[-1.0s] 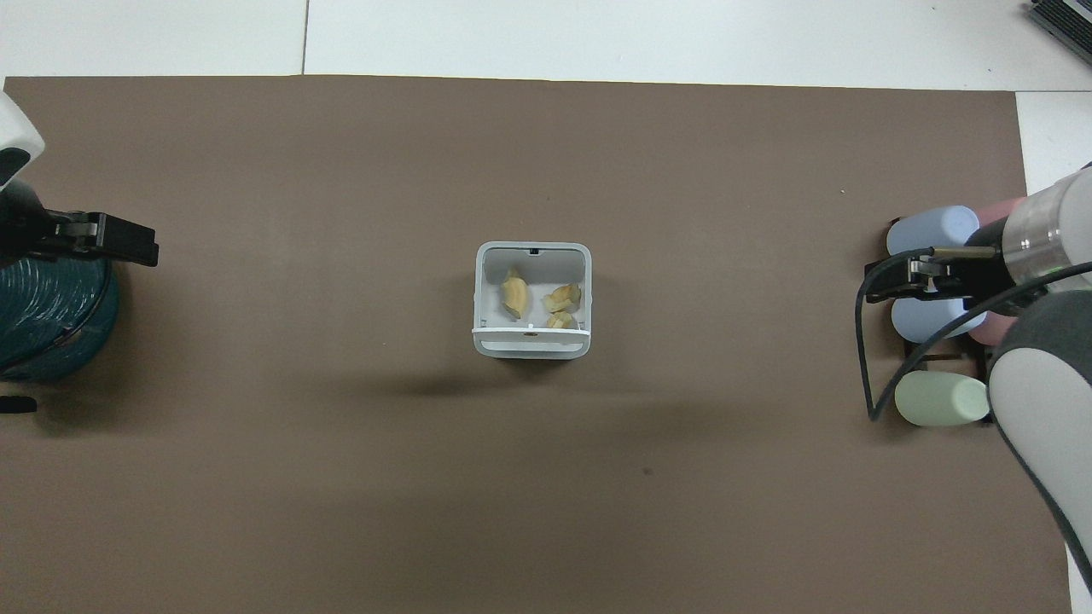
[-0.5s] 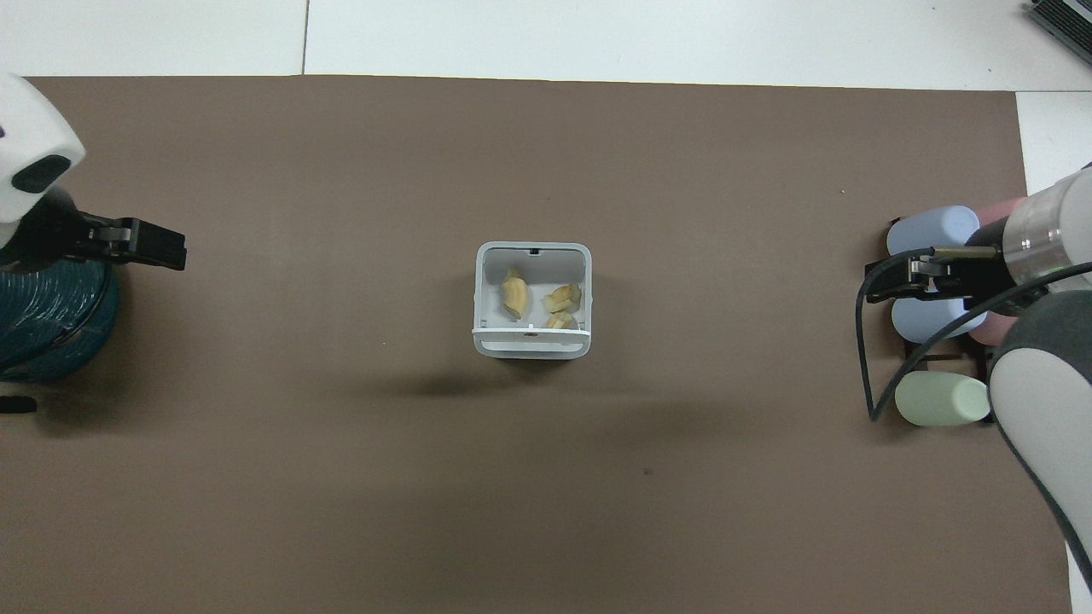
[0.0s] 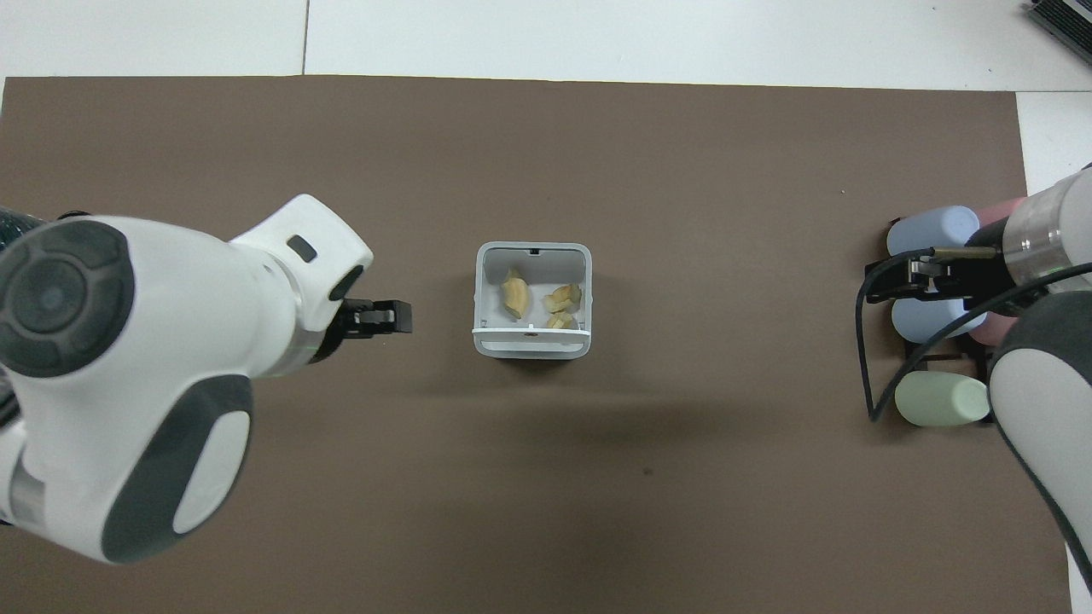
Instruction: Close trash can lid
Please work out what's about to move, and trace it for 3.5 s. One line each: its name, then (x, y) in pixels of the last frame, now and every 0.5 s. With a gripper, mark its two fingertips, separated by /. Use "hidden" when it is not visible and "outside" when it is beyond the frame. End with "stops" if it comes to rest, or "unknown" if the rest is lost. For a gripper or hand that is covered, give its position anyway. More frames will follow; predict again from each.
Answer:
white trash can lid: (532, 341) (532, 341) (532, 316) (532, 302) stops
left gripper: (411, 317)/(411, 317) (524, 380)/(524, 380) (542, 318)/(542, 318) (551, 281)/(551, 281) (556, 269)/(556, 269) (558, 268)/(558, 268) (508, 237)/(508, 237) (301, 243)/(301, 243)

